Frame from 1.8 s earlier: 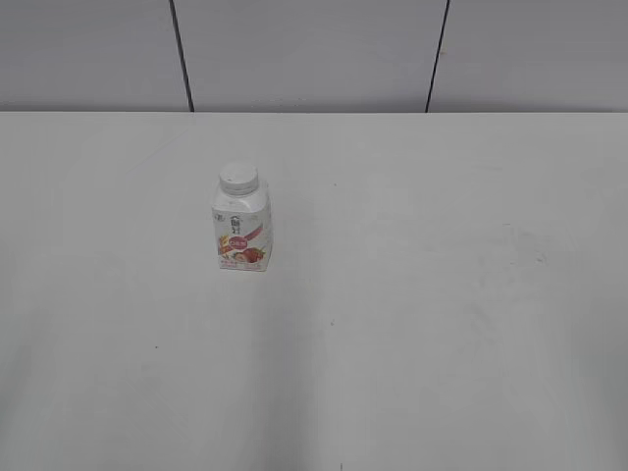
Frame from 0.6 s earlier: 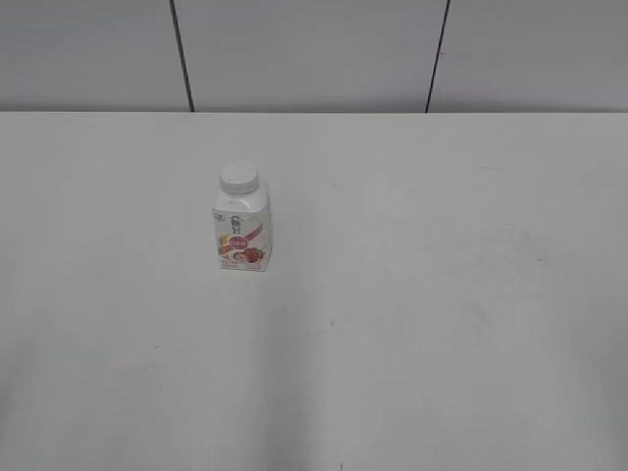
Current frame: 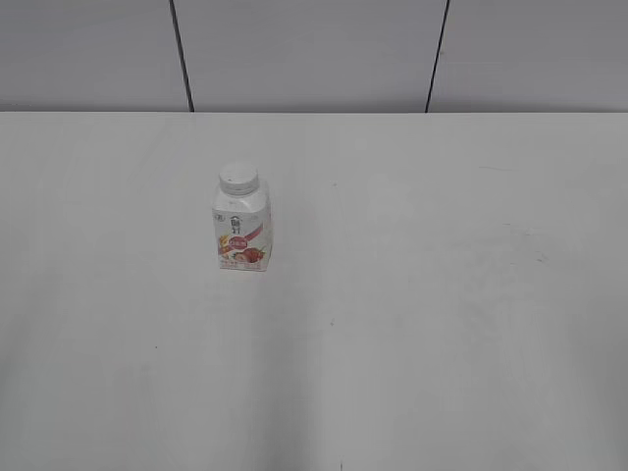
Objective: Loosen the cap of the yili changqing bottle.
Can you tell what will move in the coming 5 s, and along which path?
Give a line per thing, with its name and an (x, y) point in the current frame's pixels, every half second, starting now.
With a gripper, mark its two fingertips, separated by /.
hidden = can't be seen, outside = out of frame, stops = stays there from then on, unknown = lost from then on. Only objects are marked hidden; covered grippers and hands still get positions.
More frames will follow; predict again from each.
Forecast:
robot's left gripper: outside outside outside outside (47, 164)/(97, 190) (104, 190)/(135, 220) (150, 192)/(168, 227) (175, 207)/(181, 241) (213, 221)/(212, 254) (237, 219)/(237, 249) (252, 223)/(251, 254)

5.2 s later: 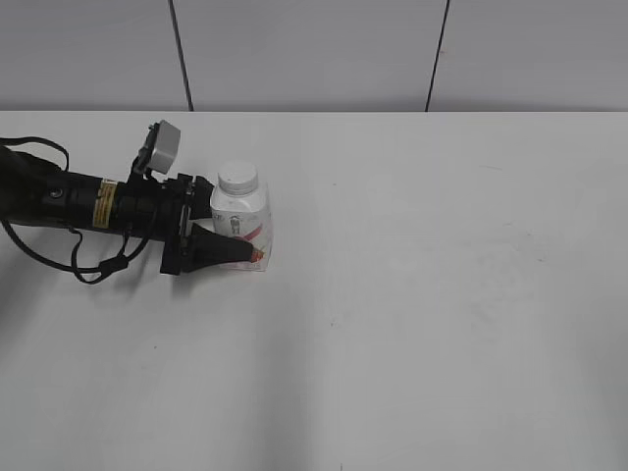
white yogurt bottle: (242, 218) (243, 216) (294, 216) (311, 220) (327, 224) (333, 226) stops
robot's left gripper: (252, 223)/(252, 251) (253, 227)/(253, 249) (304, 226)/(304, 250) (340, 223)/(345, 247) (338, 233)/(344, 257) stops

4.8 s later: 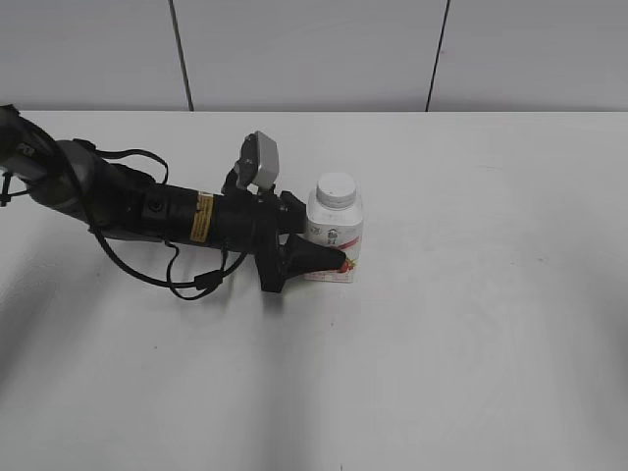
robot's right gripper: outside outside (578, 144)/outside (447, 129)/(501, 138) (378, 140)/(428, 148) (333, 153)/(381, 161) (316, 161)/(362, 170) (318, 170)/(364, 177) (316, 167)/(362, 175) (311, 174)/(357, 182) (312, 198)/(358, 206)

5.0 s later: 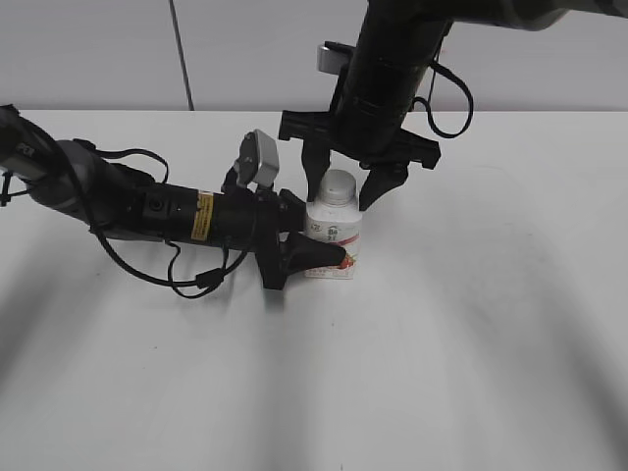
robot's right gripper: (312, 198)/(358, 206) (311, 183)/(356, 190) (312, 183)/(357, 190) (314, 190)/(352, 196) (315, 193)/(352, 195) (317, 201)/(347, 192) (324, 207)/(341, 187) (329, 209)/(334, 183) (334, 210)/(328, 182) stops

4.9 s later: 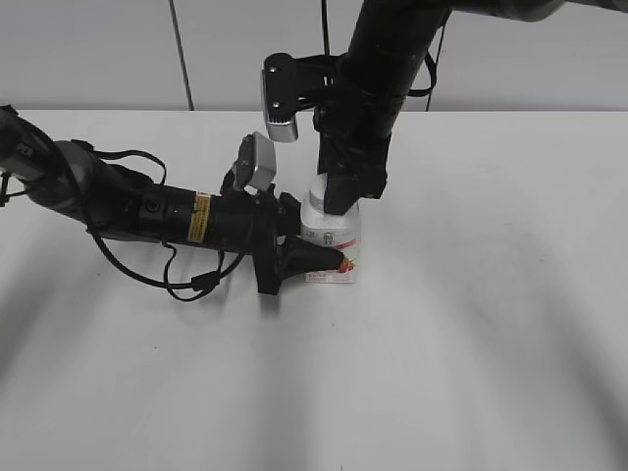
robot's right gripper: (332, 210)/(324, 182) (332, 210)/(324, 182) (328, 212)/(319, 176) (326, 211)/(320, 170) (317, 191)/(330, 154) (304, 180)/(350, 166) (308, 166)/(364, 168) (305, 180)/(361, 185) (304, 194)/(358, 198) (306, 193)/(355, 197) (312, 195)/(350, 197)

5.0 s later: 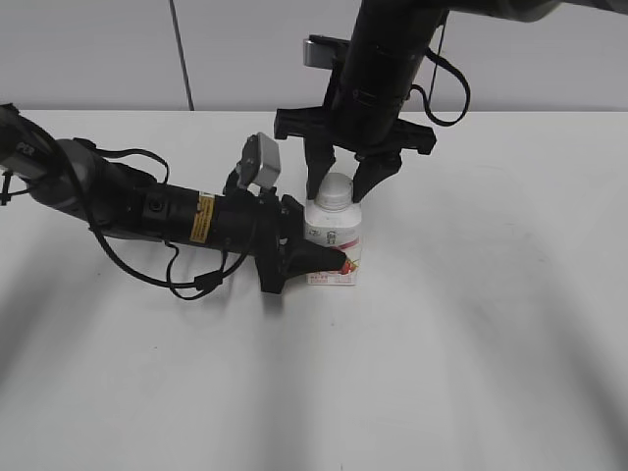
robot's right gripper: (313, 195)/(350, 197) (315, 200)/(347, 191) (321, 205)/(340, 185) (327, 207)/(334, 182) (330, 208)/(330, 181) (330, 207)/(330, 180) (330, 207)/(329, 179) (327, 209)/(328, 171) (330, 206)/(335, 168) (325, 160)/(363, 136) (321, 149)/(376, 146)

